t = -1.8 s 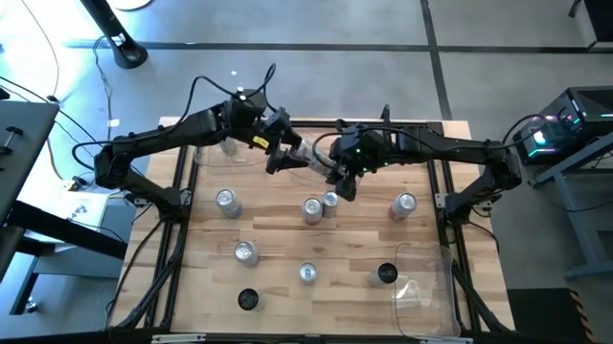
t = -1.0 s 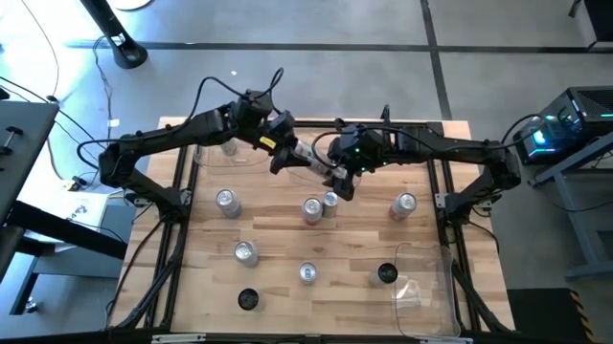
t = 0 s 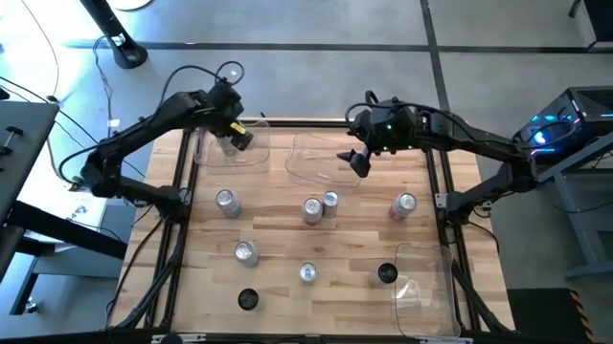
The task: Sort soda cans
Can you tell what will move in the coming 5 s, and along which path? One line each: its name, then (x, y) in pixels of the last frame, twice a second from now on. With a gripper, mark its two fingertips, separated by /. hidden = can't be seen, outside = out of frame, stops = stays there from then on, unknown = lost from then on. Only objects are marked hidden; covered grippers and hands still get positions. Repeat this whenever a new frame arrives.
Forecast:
clear plastic bin: (327, 160) (327, 160) (327, 160) (327, 160) (327, 160) (327, 160) (323, 157) (318, 153) (312, 147) (306, 142) (306, 140)
robot's left gripper: (232, 129)/(243, 137) (237, 130)/(247, 137) (236, 126)/(250, 136) (242, 115)/(257, 125) (246, 91)/(261, 100) (249, 113)/(261, 122) (250, 115)/(262, 121) (250, 114)/(262, 120) (249, 114)/(261, 120) (249, 111)/(262, 118) (253, 121)/(263, 132)
robot's right gripper: (338, 155)/(348, 135) (337, 155)/(347, 135) (337, 155)/(347, 136) (335, 153)/(345, 134) (346, 171)/(356, 152) (362, 205)/(363, 204) (359, 191)/(359, 191) (346, 169)/(346, 169) (347, 157)/(347, 157) (345, 144)/(345, 144) (355, 151)/(355, 151)

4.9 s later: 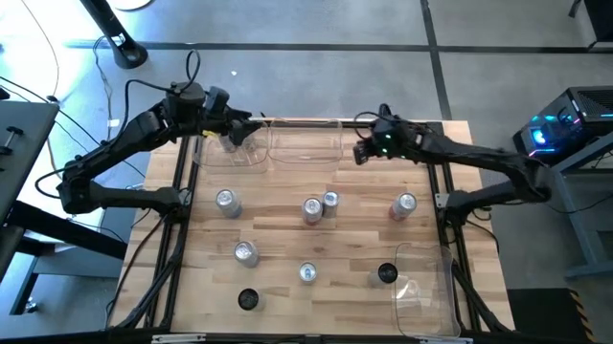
pink and silver can: (312, 211) (312, 211) (312, 211) (312, 211) (312, 211) (312, 211) (312, 211) (312, 211) (312, 211) (313, 209) (309, 191)
robot's left gripper: (252, 116)/(262, 125) (266, 138)/(274, 148) (267, 141)/(273, 148) (264, 139)/(269, 146) (254, 138)/(258, 147) (255, 145)/(256, 157) (256, 143)/(256, 154) (256, 138)/(256, 148) (256, 136)/(256, 144) (257, 130)/(255, 139) (256, 130)/(254, 137)
robot's right gripper: (356, 144)/(356, 144) (334, 170)/(334, 170) (328, 203)/(329, 192) (319, 207)/(320, 187) (312, 216)/(312, 197) (311, 219)/(311, 200) (312, 218)/(312, 200) (313, 219)/(313, 201) (314, 220)/(314, 202) (313, 214)/(313, 197) (306, 198)/(306, 180)

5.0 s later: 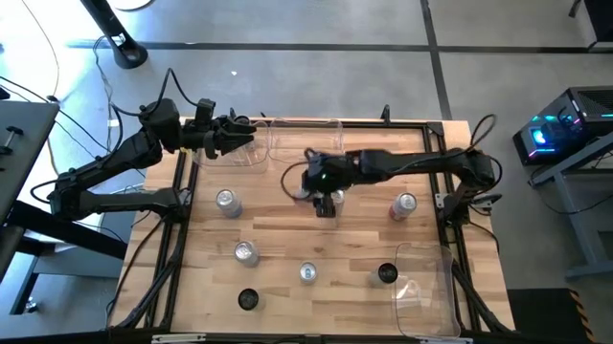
pink and silver can: (309, 191) (322, 145) (327, 132) (326, 135) (327, 137) (326, 140) (327, 138) stops
robot's right gripper: (306, 198)/(306, 180) (317, 131)/(325, 116) (324, 136)/(333, 125) (322, 140)/(331, 127) (322, 138)/(332, 127) (322, 138)/(333, 127) (320, 139)/(330, 128) (322, 135)/(332, 123) (321, 136)/(333, 123) (321, 133)/(333, 117) (327, 132)/(340, 116)

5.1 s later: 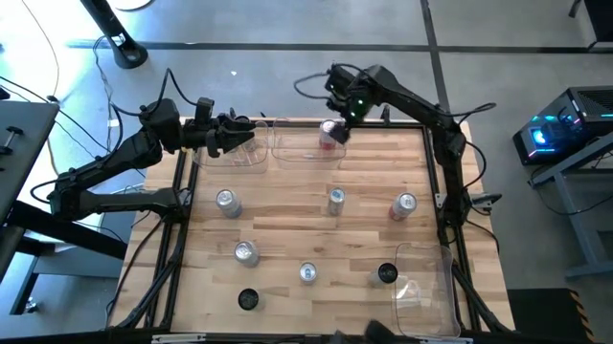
pink and silver can: (402, 206) (402, 206) (402, 206) (402, 206) (394, 195) (362, 146) (336, 139) (332, 142) stops
robot's right gripper: (337, 141)/(351, 125) (375, 172)/(391, 155) (395, 199)/(415, 190) (394, 213)/(415, 205) (394, 210)/(408, 205) (361, 145)/(374, 135) (328, 143)/(338, 132) (330, 148)/(339, 138) (327, 150)/(341, 136) (331, 145)/(347, 130) (333, 131)/(348, 113)

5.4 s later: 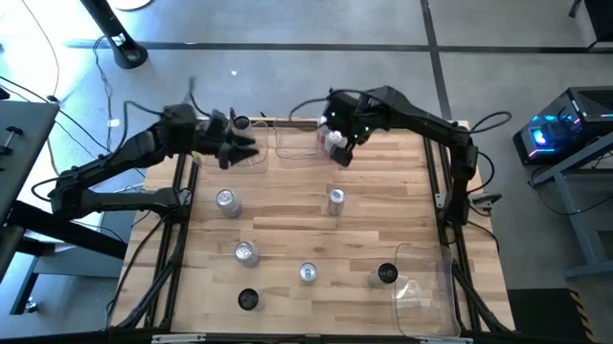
blue and silver can: (228, 204) (228, 204) (228, 204) (228, 204) (228, 204) (247, 193) (296, 151) (308, 132) (310, 135) stops
robot's left gripper: (255, 143)/(259, 152) (215, 172)/(230, 181) (217, 187)/(233, 197) (217, 191)/(233, 203) (215, 203)/(232, 214) (229, 200)/(241, 210) (286, 145)/(296, 157) (294, 125)/(303, 138) (297, 132)/(305, 144) (296, 127)/(308, 144) (291, 123)/(303, 140)
robot's right gripper: (337, 155)/(350, 135) (338, 150)/(349, 127) (341, 156)/(349, 133) (343, 157)/(351, 134) (342, 158)/(350, 136) (356, 146)/(366, 123) (383, 123)/(402, 106) (377, 149)/(394, 128) (383, 157)/(401, 137) (380, 161)/(399, 143) (379, 161)/(397, 142)

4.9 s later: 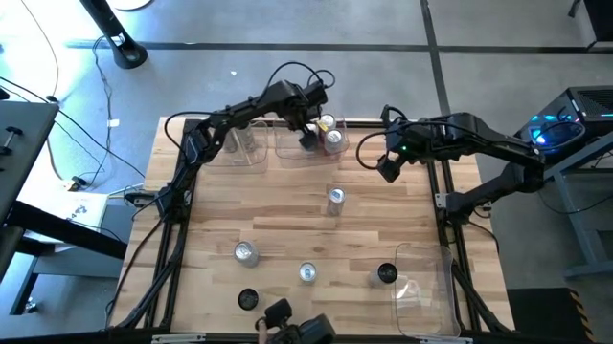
robot's left gripper: (295, 124)/(306, 141) (302, 134)/(312, 154) (273, 167)/(288, 188) (241, 203)/(247, 226) (243, 228)/(235, 254) (246, 228)/(242, 253) (248, 230)/(244, 256) (245, 236)/(242, 262) (246, 239)/(243, 266) (247, 243)/(246, 263) (271, 189)/(273, 208)
robot's right gripper: (379, 161)/(397, 143) (379, 155)/(398, 135) (370, 159)/(383, 135) (364, 172)/(380, 152) (348, 195)/(367, 176) (348, 209)/(364, 187) (348, 208)/(364, 186) (347, 205)/(364, 183) (348, 205)/(364, 183) (349, 207)/(365, 184) (357, 207)/(373, 184)

